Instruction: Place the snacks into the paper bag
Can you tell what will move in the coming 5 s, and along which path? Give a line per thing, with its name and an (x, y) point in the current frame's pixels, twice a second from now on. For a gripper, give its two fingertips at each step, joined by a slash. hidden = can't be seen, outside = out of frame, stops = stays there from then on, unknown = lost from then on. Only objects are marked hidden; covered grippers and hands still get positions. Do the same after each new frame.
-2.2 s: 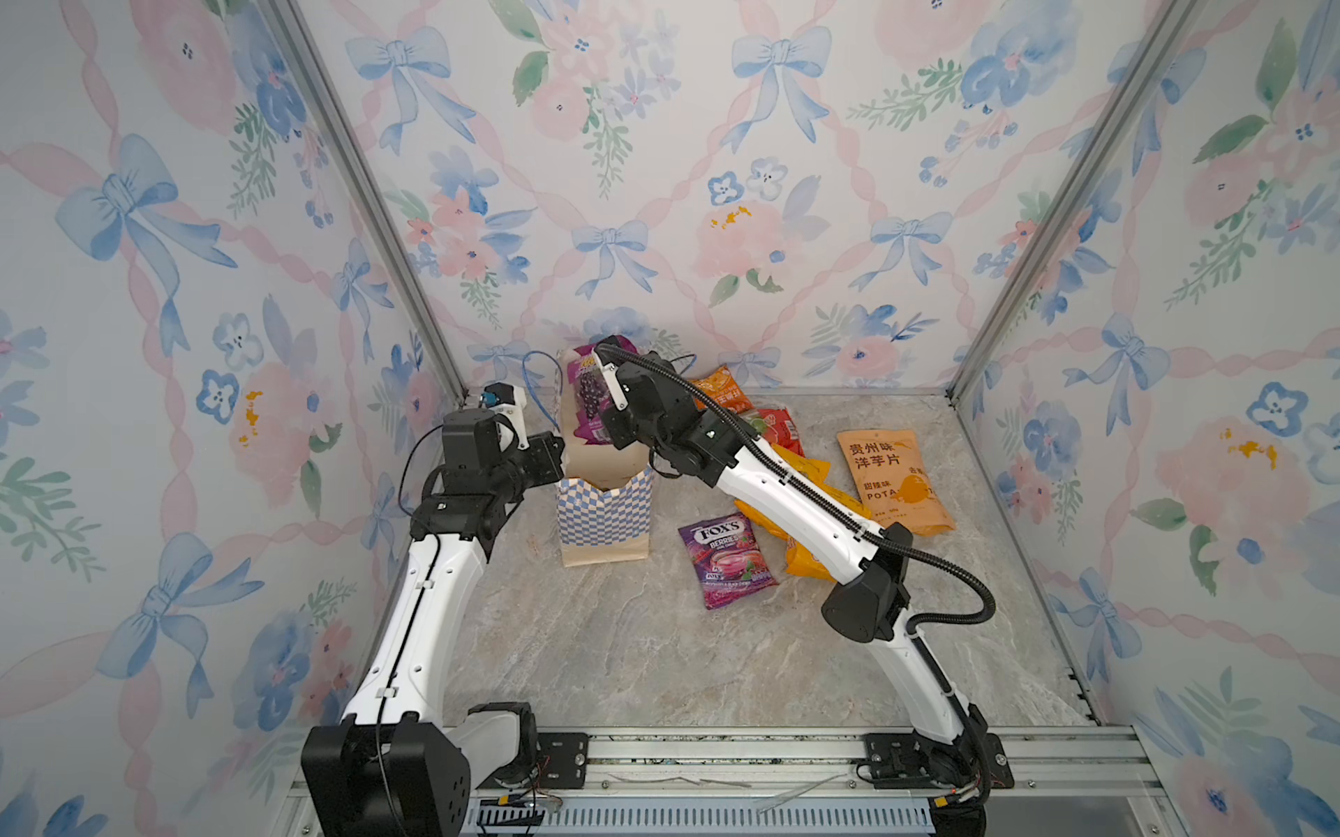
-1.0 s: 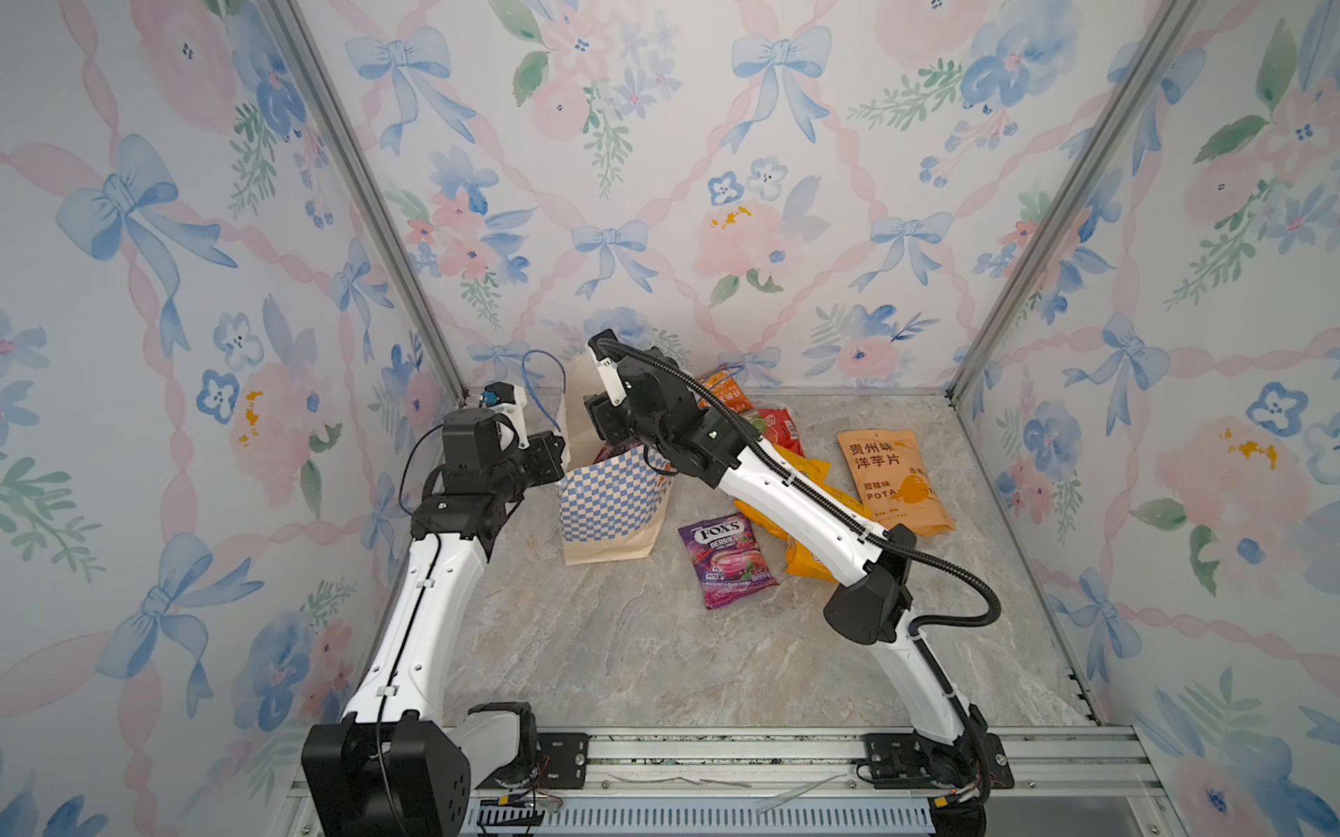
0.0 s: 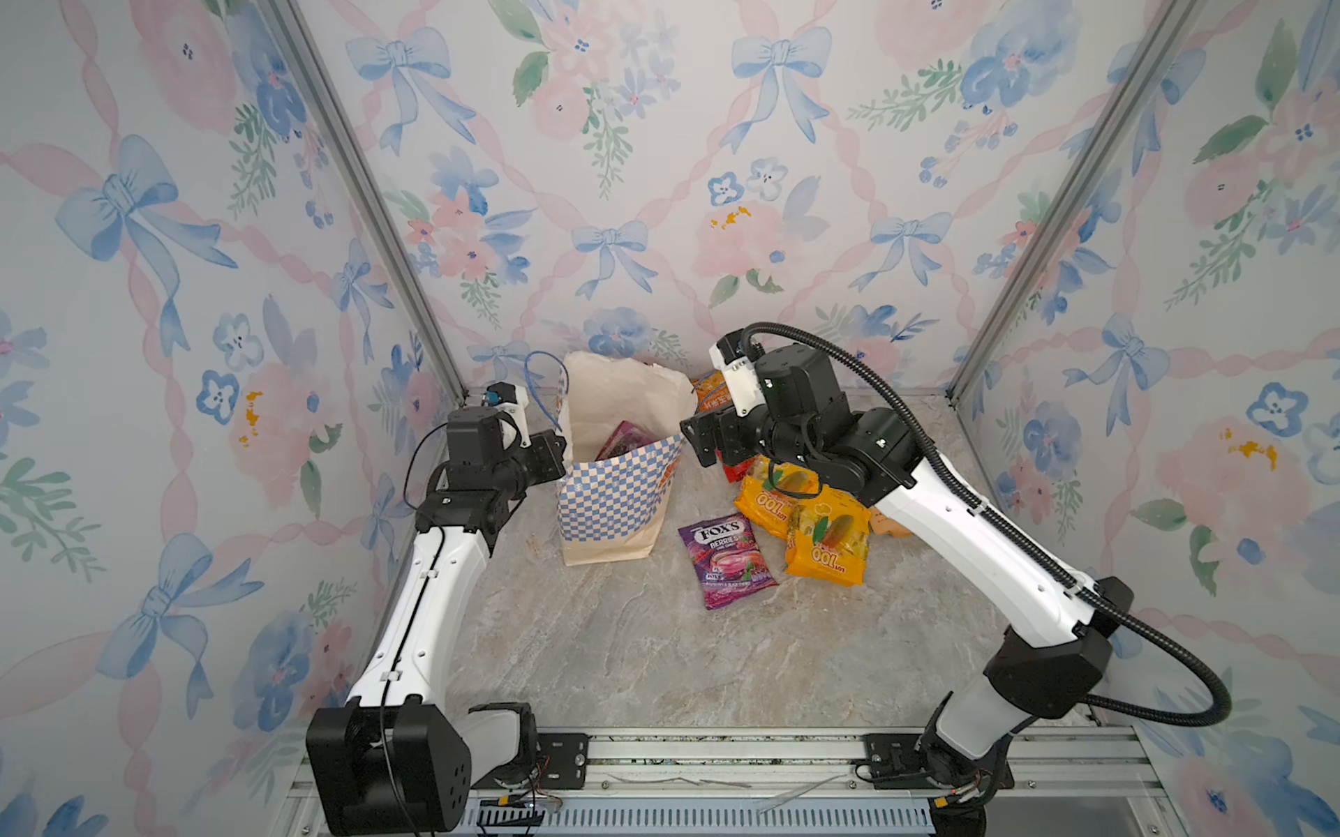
yellow snack packet: (829, 538) (829, 538) (829, 538) (829, 538) (829, 538) (828, 538) (828, 538) (829, 538) (815, 519) (807, 455) (804, 401)
right gripper: (680, 425)/(701, 462) (729, 444)/(747, 478) (776, 460)/(785, 491) (776, 501)/(783, 535) (760, 530)/(776, 561) (762, 544)/(776, 568) (773, 554)/(782, 568) (784, 554)/(790, 559) (799, 513)/(803, 521) (815, 448)/(819, 456) (810, 388)/(815, 397)

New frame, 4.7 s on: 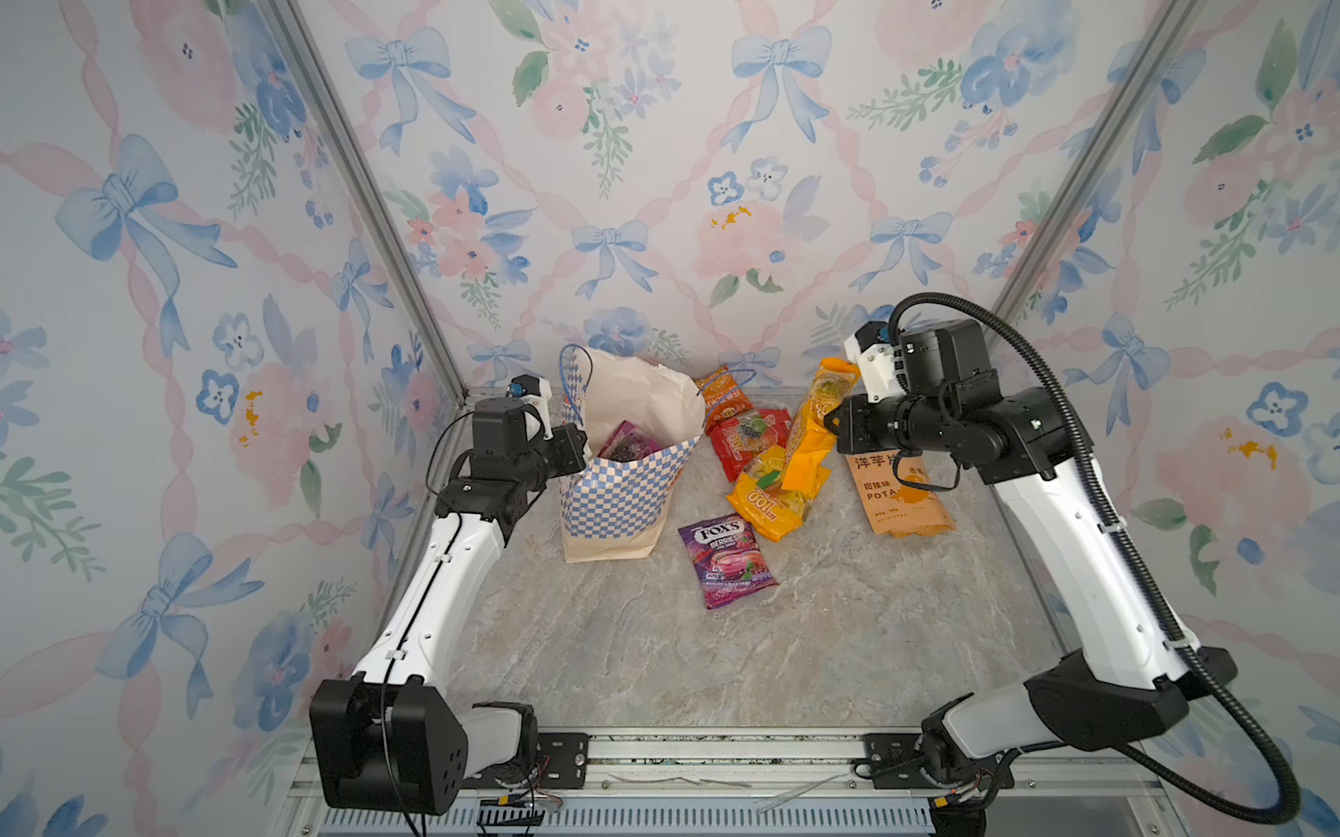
yellow snack packet: (819, 427) (794, 383) (724, 349) (683, 354) (643, 359) (622, 392) (619, 394) (616, 397) (615, 413) (614, 432) (613, 444)
right gripper: (825, 418)/(829, 427) (800, 368)/(806, 377) (729, 329)/(735, 337) (687, 332)/(693, 341) (645, 336)/(651, 345) (622, 366)/(628, 375) (620, 368)/(626, 377) (618, 370)/(624, 378) (634, 378)/(648, 396) (655, 388)/(679, 418) (684, 422)/(710, 458)

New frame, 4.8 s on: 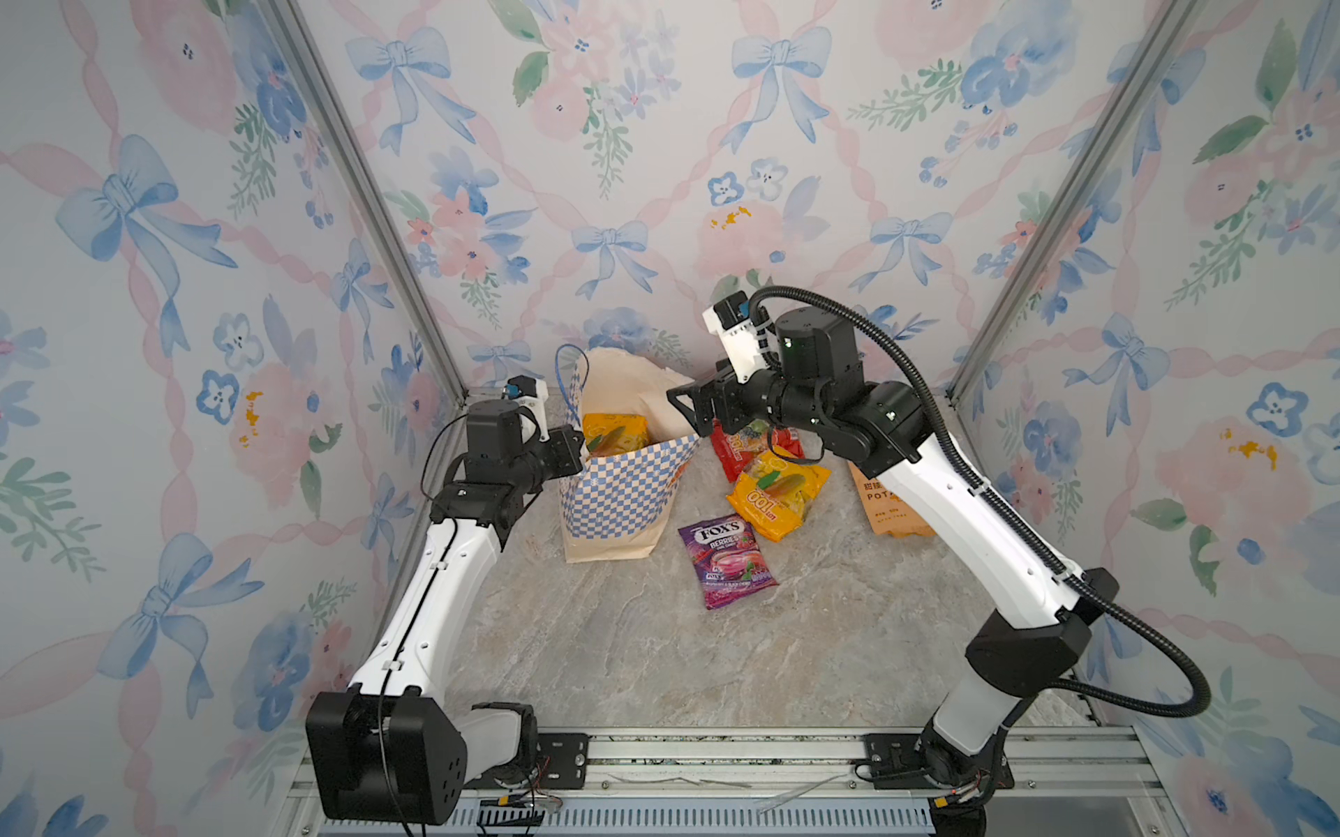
purple Fox's candy packet: (727, 561) (727, 561) (727, 561) (727, 561) (727, 561) (721, 559) (715, 557) (718, 562) (730, 537) (728, 473) (716, 389)
right gripper: (668, 393)/(697, 431) (708, 464)/(730, 500) (748, 534)/(762, 568) (749, 554)/(757, 583) (739, 546)/(747, 579) (734, 548)/(740, 572) (738, 553)/(741, 566) (743, 558)/(745, 566) (747, 531)/(750, 539) (741, 471)/(745, 478) (731, 393)/(735, 400)

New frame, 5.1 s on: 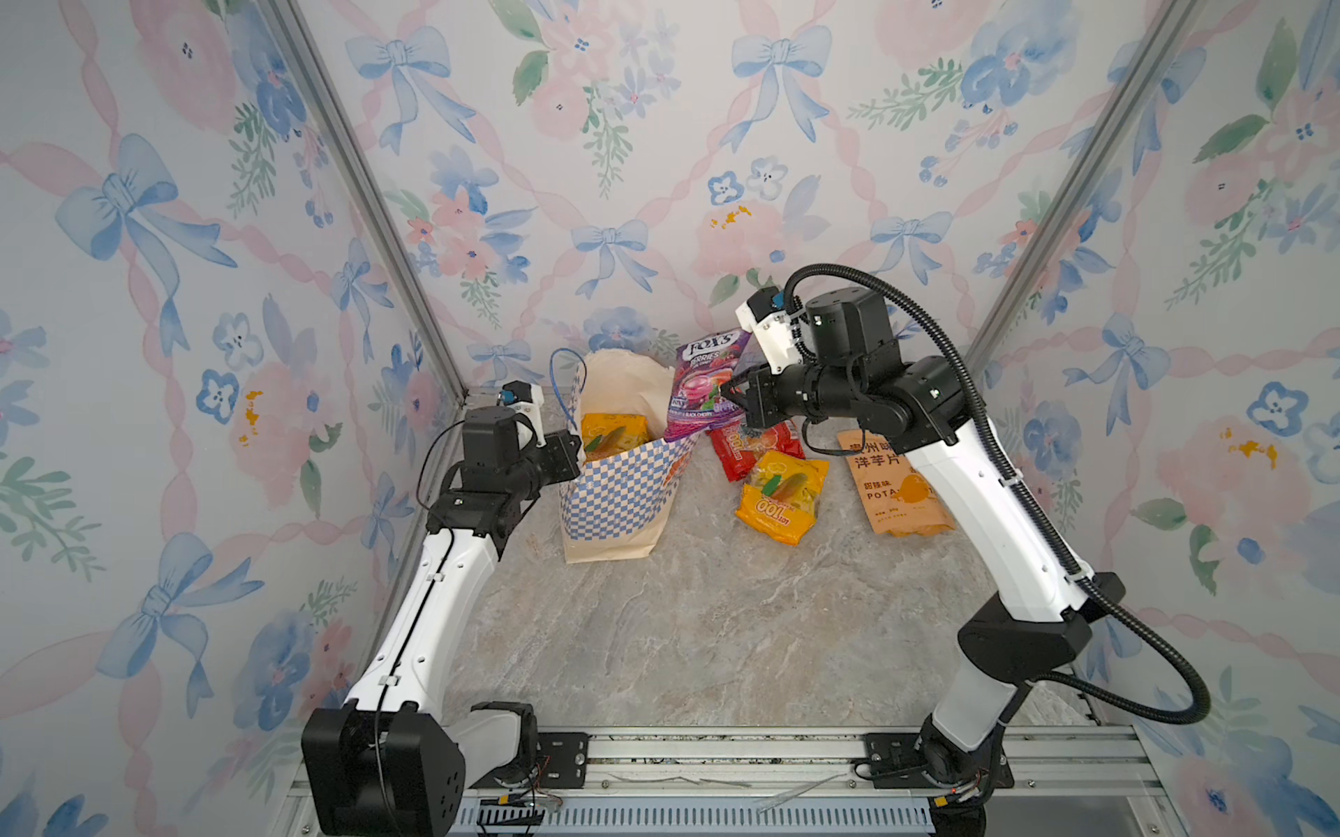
purple Fox's candy packet: (708, 383) (683, 388) (656, 400) (626, 421) (624, 425) (623, 443) (626, 455) (633, 454) stops
left gripper: (580, 444)/(584, 448) (579, 445)/(583, 449) (578, 446)/(582, 450) (578, 446)/(582, 450) (578, 446)/(582, 450) (578, 446)/(582, 450) (582, 445)/(586, 449) (591, 443)/(595, 447) (601, 442)/(606, 446) stops
right gripper: (722, 387)/(727, 393) (688, 388)/(693, 396) (657, 398)/(661, 407) (630, 421)/(634, 429) (626, 425)/(634, 439) (628, 423)/(647, 452) (678, 431)/(703, 465) (772, 465)/(792, 496) (802, 495)/(814, 519) (791, 494)/(805, 517) (779, 496)/(796, 517)

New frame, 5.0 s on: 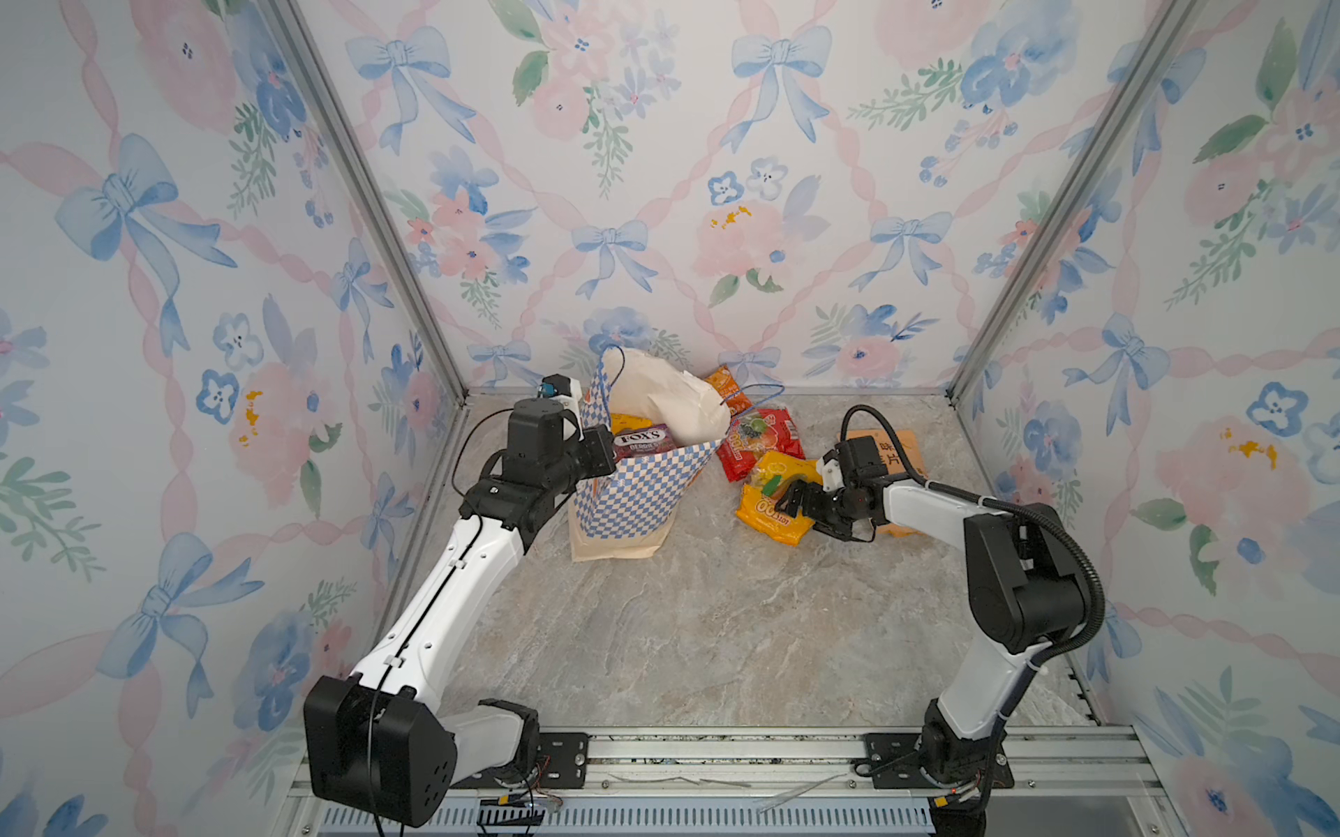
yellow snack packet: (781, 498) (775, 498) (772, 498) (781, 482) (803, 431) (800, 374) (742, 362) (683, 382) (656, 386) (649, 391) (647, 410)
right gripper: (779, 496)/(796, 517) (775, 498)/(789, 513) (780, 501)/(789, 510) (791, 487)/(796, 493) (810, 438)/(814, 445) (808, 389)/(812, 395) (749, 379)/(753, 387) (693, 398)/(697, 406) (670, 401)/(674, 409) (662, 405)/(666, 413) (660, 424)/(666, 435)

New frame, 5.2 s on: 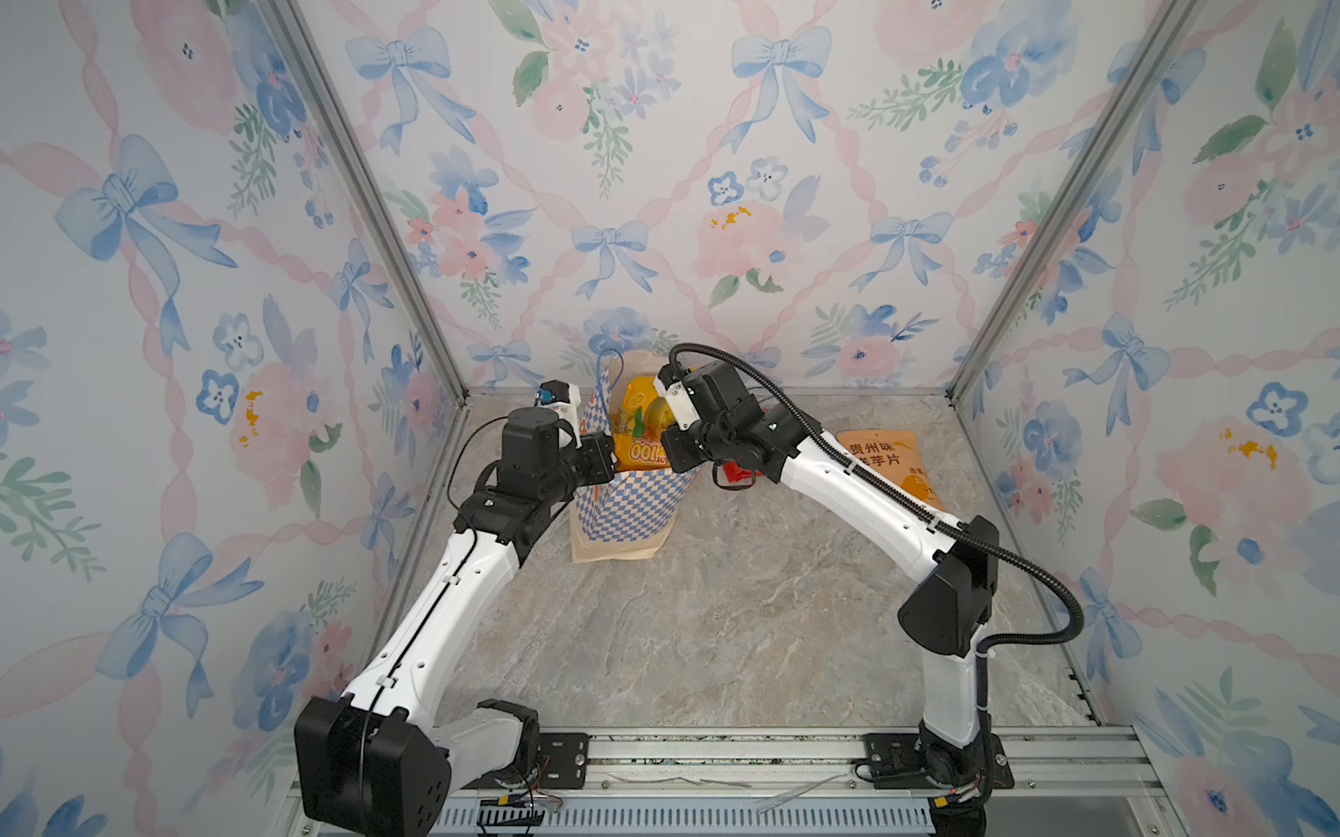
yellow snack packet: (647, 423) (653, 446) (659, 447) stops
right gripper: (660, 437)/(668, 452) (655, 433)/(678, 460) (734, 424)/(754, 452) (813, 415)/(830, 445) (910, 447)/(903, 478) (902, 492)/(937, 529) (886, 493)/(918, 537) (874, 491)/(898, 528) (877, 498)/(890, 513) (887, 487)/(913, 524) (932, 490)/(959, 538)

